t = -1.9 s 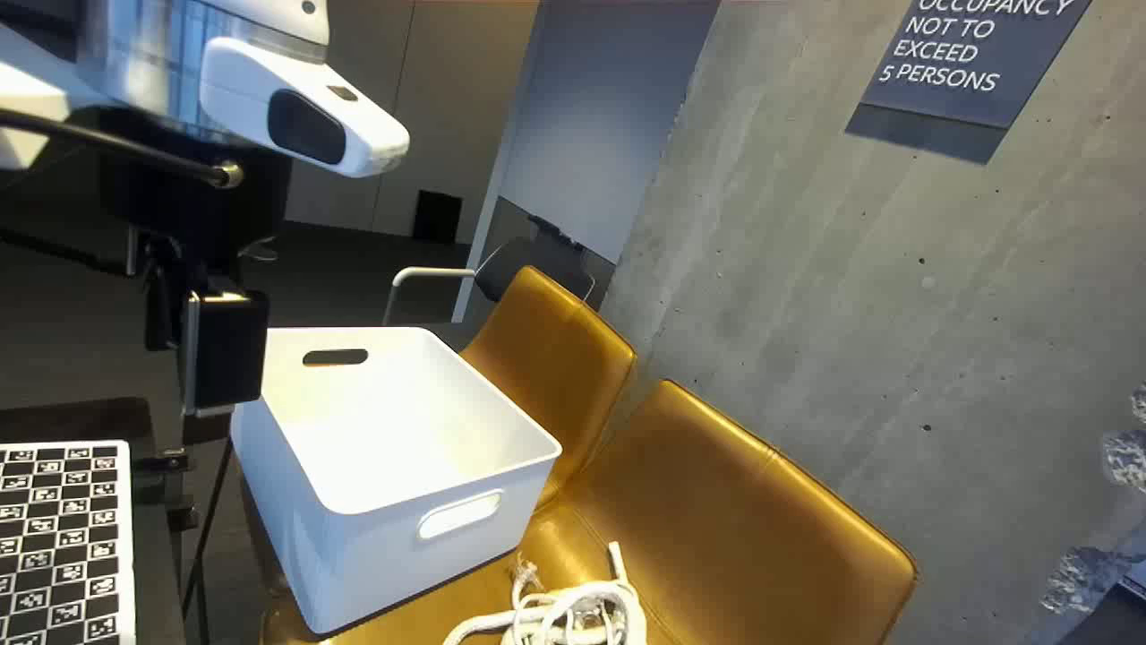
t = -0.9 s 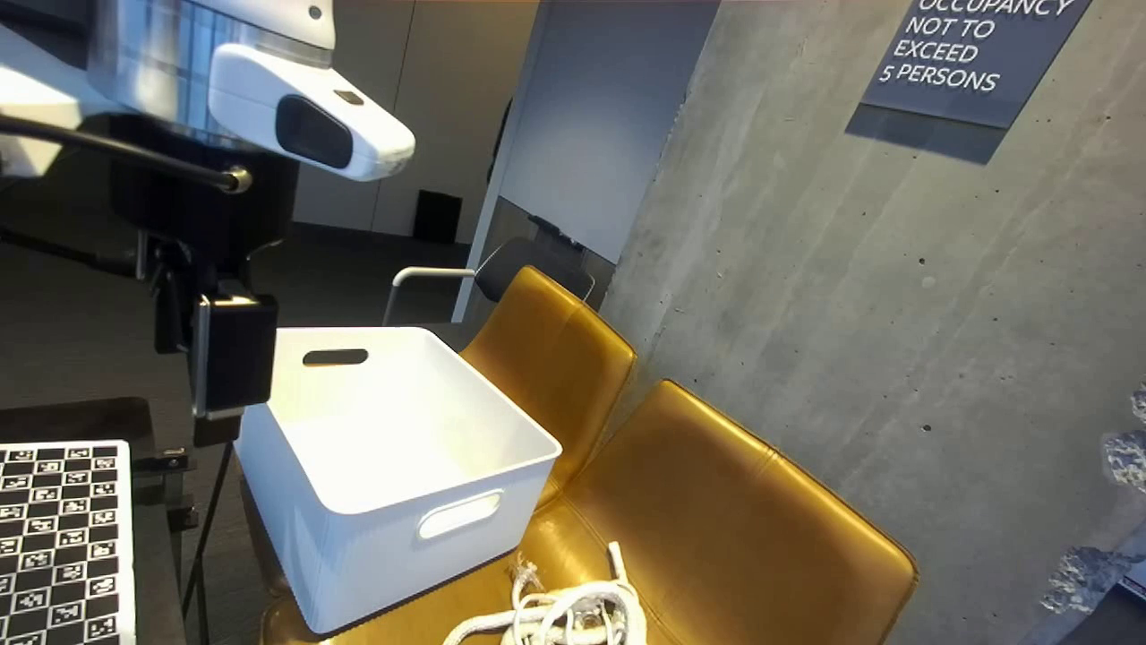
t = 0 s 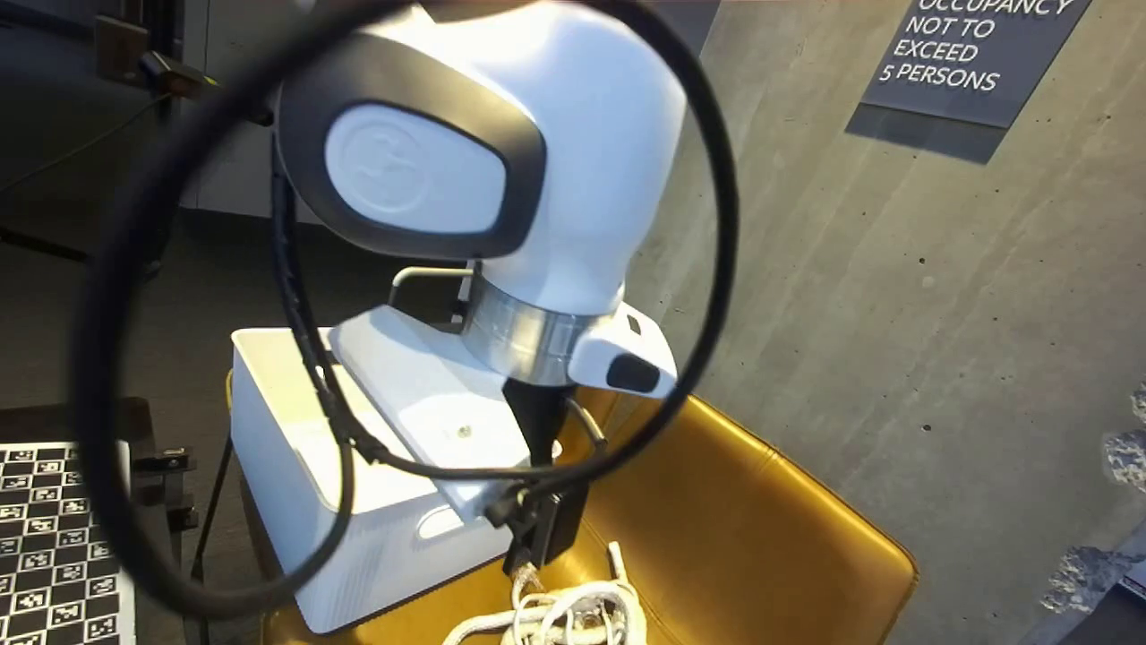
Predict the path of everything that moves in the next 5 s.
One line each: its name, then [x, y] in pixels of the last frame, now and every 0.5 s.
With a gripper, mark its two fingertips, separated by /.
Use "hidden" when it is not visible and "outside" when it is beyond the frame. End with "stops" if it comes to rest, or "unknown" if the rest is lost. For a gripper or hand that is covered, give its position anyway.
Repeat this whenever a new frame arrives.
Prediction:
thick white frayed rope: [528, 627] [528, 627] hidden hidden hidden hidden hidden hidden [673, 392] [713, 204] [669, 199]
thin white knotted cord: [566, 616] [566, 616] [566, 616] hidden hidden [566, 616] hidden hidden [617, 577] [604, 605] [592, 603]
gripper: [512, 563]/[447, 485] outside/[491, 589] outside/[491, 627] outside outside outside outside [613, 548]/[609, 539] [723, 325]/[716, 320] [777, 110]/[768, 108] [753, 117]/[744, 115]

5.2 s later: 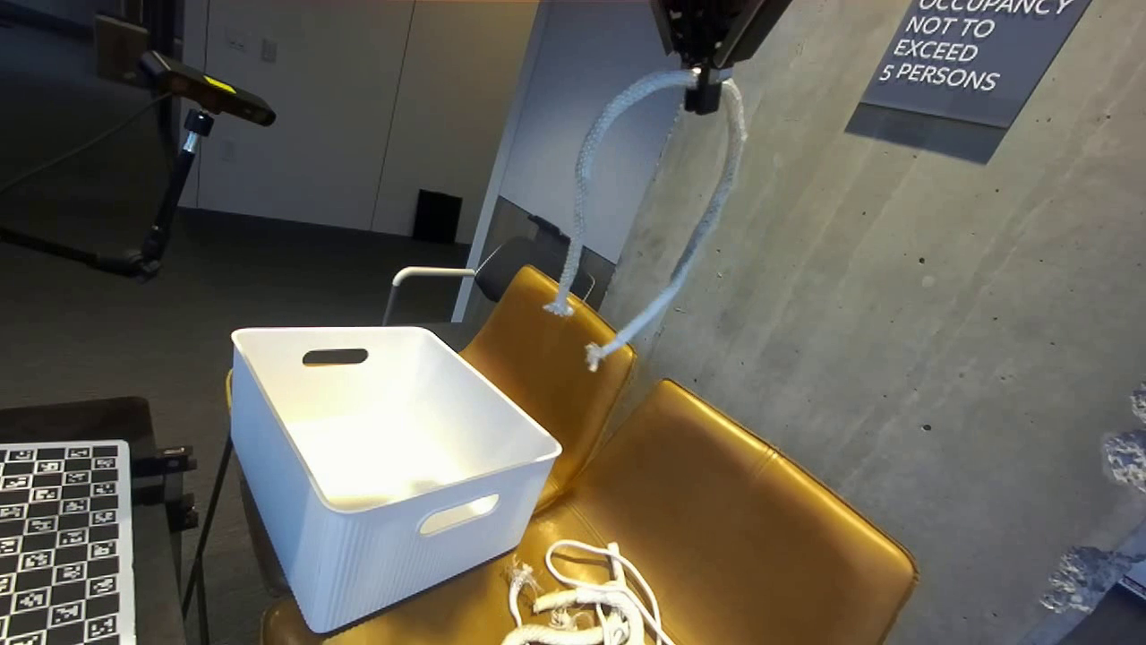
thick white frayed rope: [652, 197] [493, 223] [428, 292] [386, 431] [372, 477] stops
gripper: [705, 114]/[698, 111] [539, 154]/[534, 151] [473, 225]/[468, 221] [467, 279]/[441, 255] [528, 401]/[485, 351] [570, 583]/[524, 500] outside/[534, 616] outside/[545, 641] outside outside outside/[500, 643]

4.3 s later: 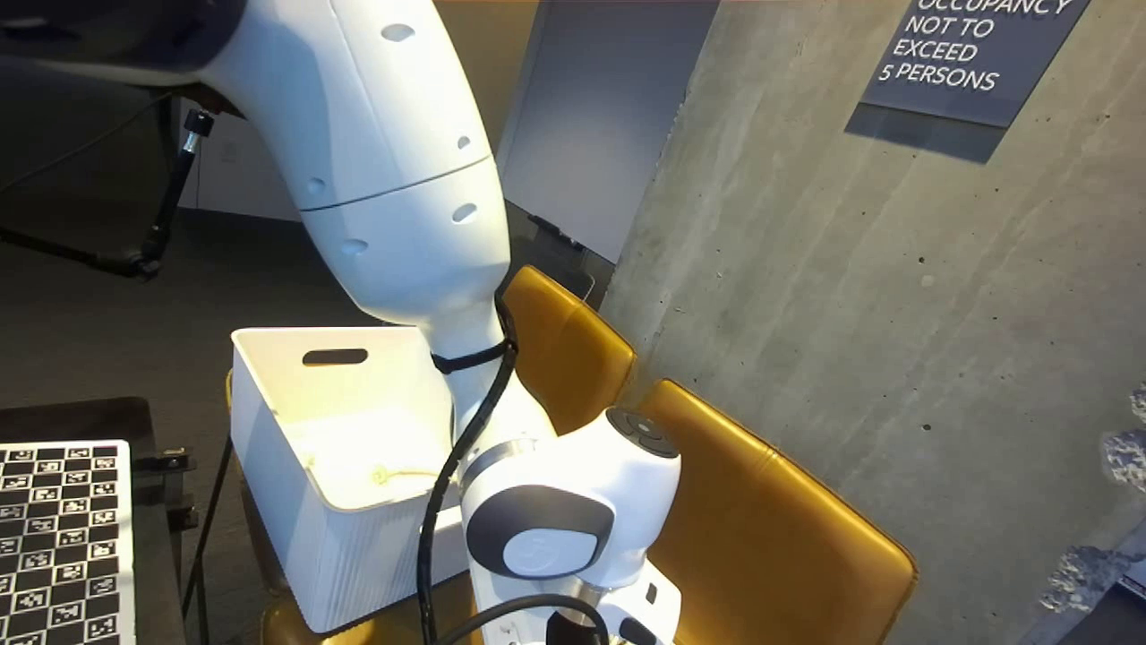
thick cream rope: hidden hidden hidden [569, 624] [569, 624] [566, 625] [575, 589] [671, 460] [640, 278] [499, 250] [370, 329]
gripper: outside outside outside/[494, 626] outside/[489, 618] outside outside [573, 586]/[570, 579] [688, 406]/[683, 401] [660, 181]/[655, 178] [512, 178]/[507, 175] [377, 256]/[374, 252]

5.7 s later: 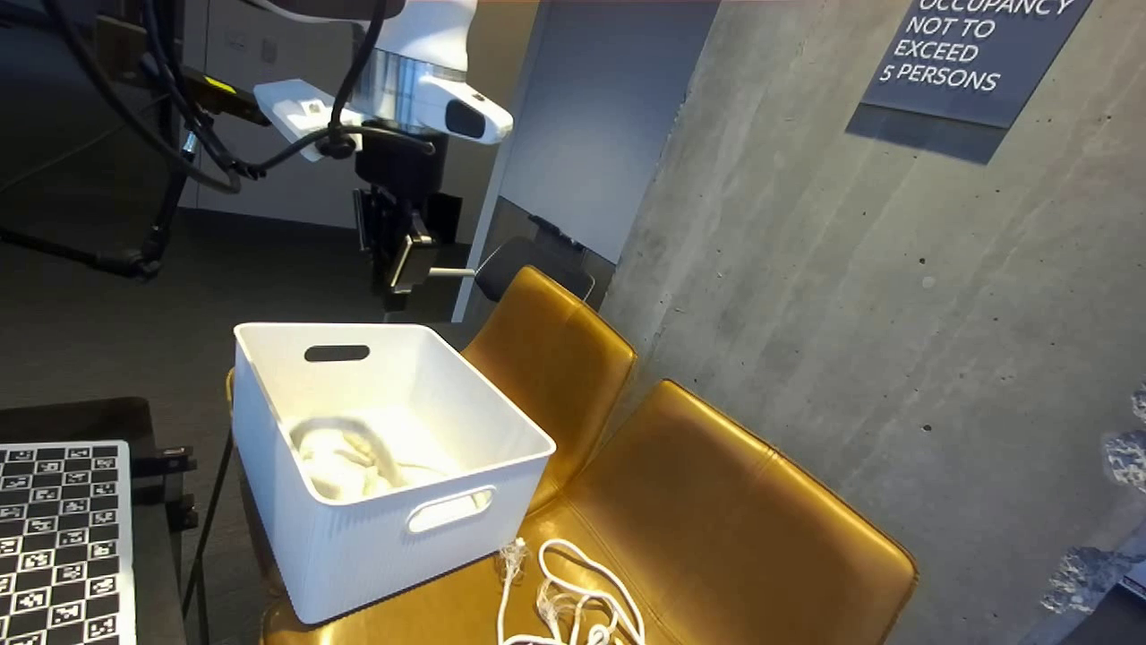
gripper: [395, 310]/[384, 298] [434, 345]/[400, 308] [505, 478]/[459, 414] [564, 596]/[512, 509] outside/[544, 640] outside outside outside/[549, 640] outside outside outside

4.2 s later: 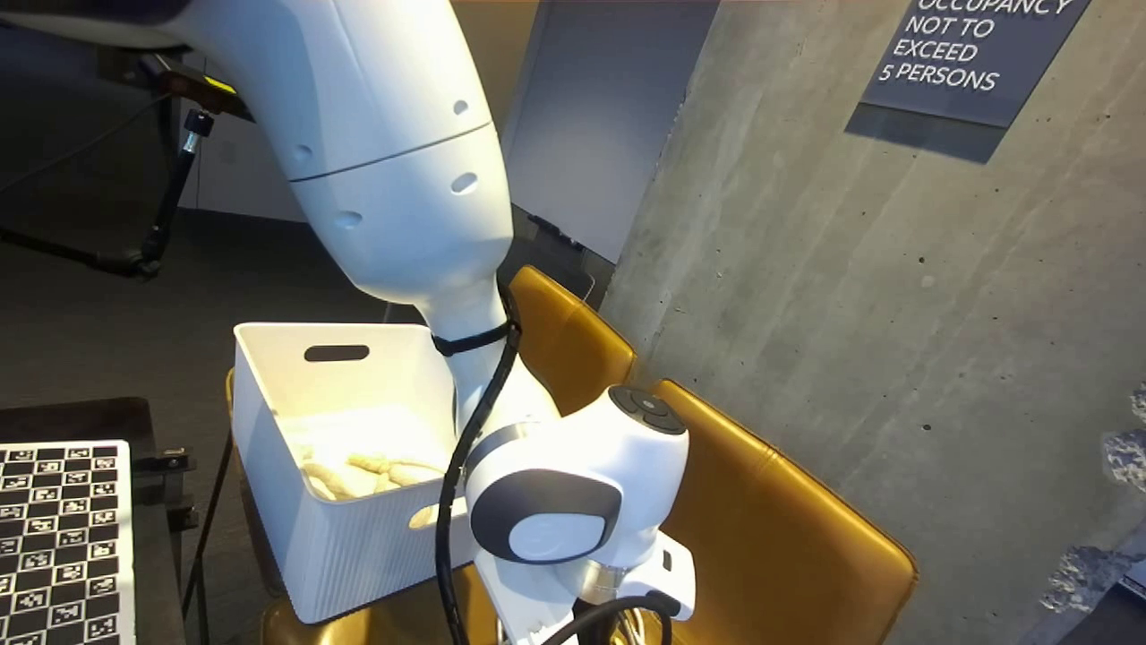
thin white knotted cord: [571, 604] [575, 594] [580, 584] [583, 571] [574, 512] [549, 464] [505, 428] [483, 430] [475, 456] [476, 480] [490, 498]
gripper: outside outside [588, 642]/[586, 639] [648, 464]/[645, 462] [621, 282]/[618, 281] [574, 161]/[571, 160] [458, 74]/[455, 74] [335, 192]/[333, 191] [302, 282]/[299, 281] [400, 292]/[398, 290] [443, 331]/[441, 329]

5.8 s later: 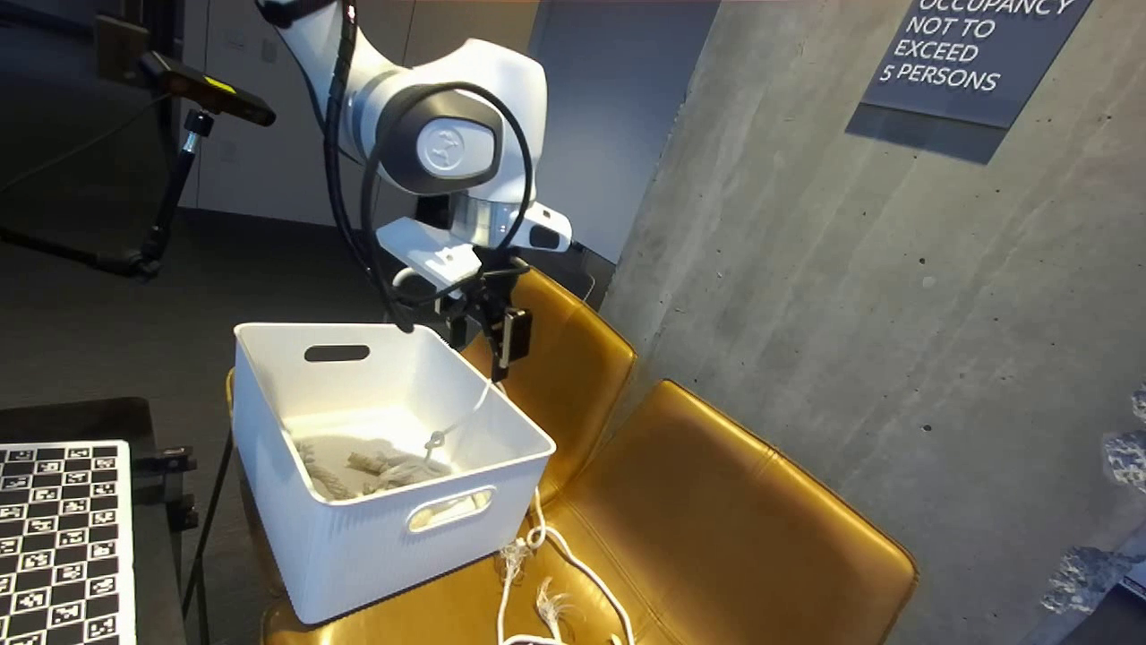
thin white knotted cord: [498, 520] [498, 520] [498, 520] [498, 520] [498, 520] [499, 519] [504, 513] [512, 495] [498, 438] [447, 387] [394, 376]
gripper: [497, 378]/[458, 349] [531, 409]/[490, 380] [540, 403]/[499, 377] [541, 394]/[501, 369] [525, 403]/[486, 379] [511, 408]/[494, 396] [517, 398]/[515, 397] [526, 332]/[525, 331] [498, 225]/[496, 225] [405, 123]/[403, 122] [297, 158]/[294, 157]

